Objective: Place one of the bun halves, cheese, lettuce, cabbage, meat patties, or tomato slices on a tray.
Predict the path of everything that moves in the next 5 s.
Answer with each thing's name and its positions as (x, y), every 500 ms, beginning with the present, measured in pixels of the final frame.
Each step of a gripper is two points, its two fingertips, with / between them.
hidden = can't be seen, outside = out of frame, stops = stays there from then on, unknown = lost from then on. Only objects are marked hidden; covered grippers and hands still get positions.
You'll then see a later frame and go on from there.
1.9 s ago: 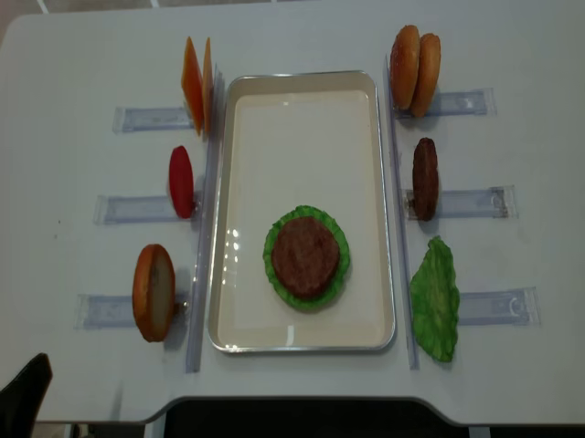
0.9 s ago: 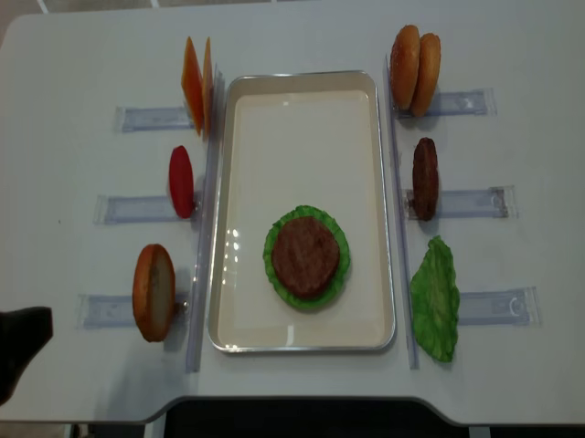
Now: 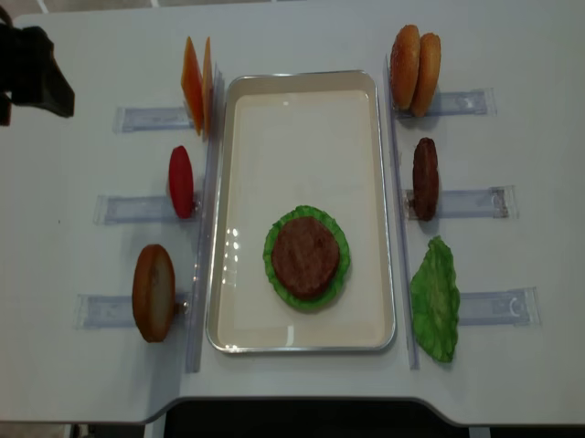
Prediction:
black robot gripper: (6, 125)/(71, 116) (32, 62)/(90, 53) outside outside (132, 25)/(179, 21) (161, 43)/(208, 40) (182, 55)/(227, 53) (187, 58)/(231, 55) (194, 77)/(237, 74) (193, 81)/(236, 79) (194, 86)/(224, 86)

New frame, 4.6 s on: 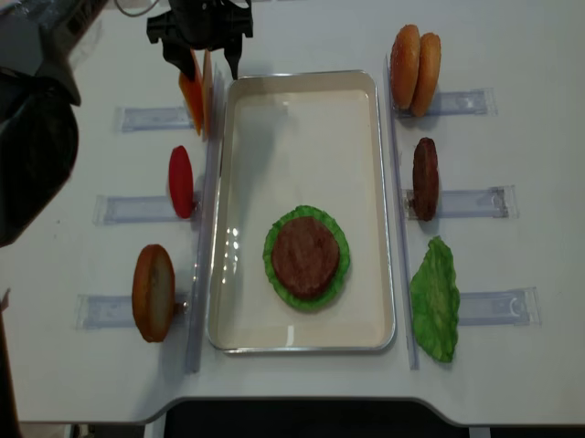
orange cheese slice: (207, 89) (207, 89) (205, 89) (210, 77) (216, 74) (224, 87) (231, 99) (238, 126) (257, 178) (296, 220) (306, 230)
black robot gripper: (193, 81)/(236, 79) (195, 86)/(223, 86) (200, 84)/(208, 84) (203, 74)/(211, 74) (208, 72)/(216, 73) (215, 83)/(223, 84) (223, 95)/(230, 96) (229, 122)/(236, 123) (247, 179)/(253, 178) (287, 223)/(292, 219) (296, 233)/(302, 229)

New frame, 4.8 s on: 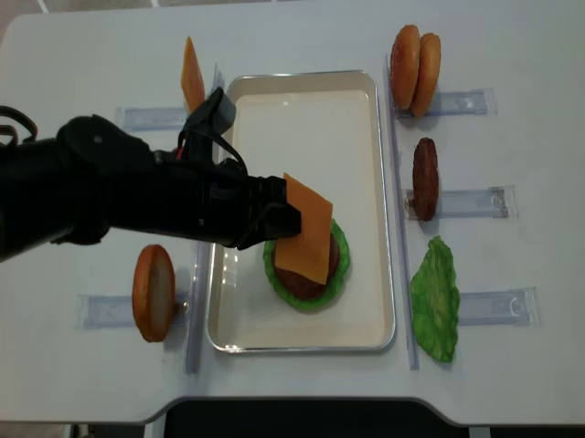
orange cheese slice: (303, 228) (311, 233) (316, 237) (314, 238) (313, 239) (321, 252) (322, 257) stops
black robot gripper: (294, 232)/(300, 227) (301, 236)/(307, 232) (306, 239)/(311, 236) (303, 240)/(309, 236) (301, 241)/(307, 237) (296, 245)/(313, 234) (291, 250)/(311, 239) (262, 239)/(281, 228) (210, 233)/(240, 227) (155, 229)/(199, 229) (104, 224)/(158, 229)

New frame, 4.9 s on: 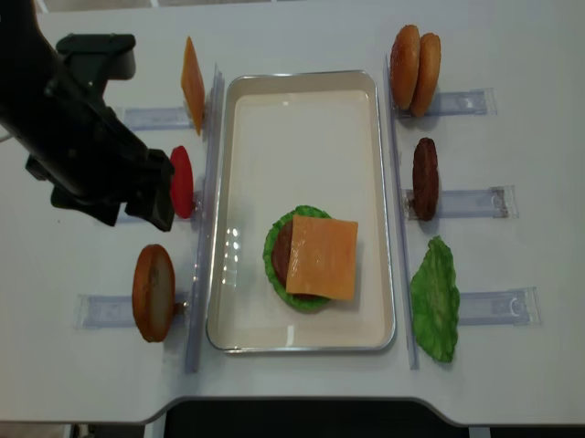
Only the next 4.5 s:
black robot gripper: (112, 225)/(167, 231) (75, 220)/(128, 223) (38, 215)/(88, 216) (1, 210)/(48, 208) outside outside outside (0, 376)/(10, 364) (0, 371)/(30, 359) (0, 366)/(41, 355)

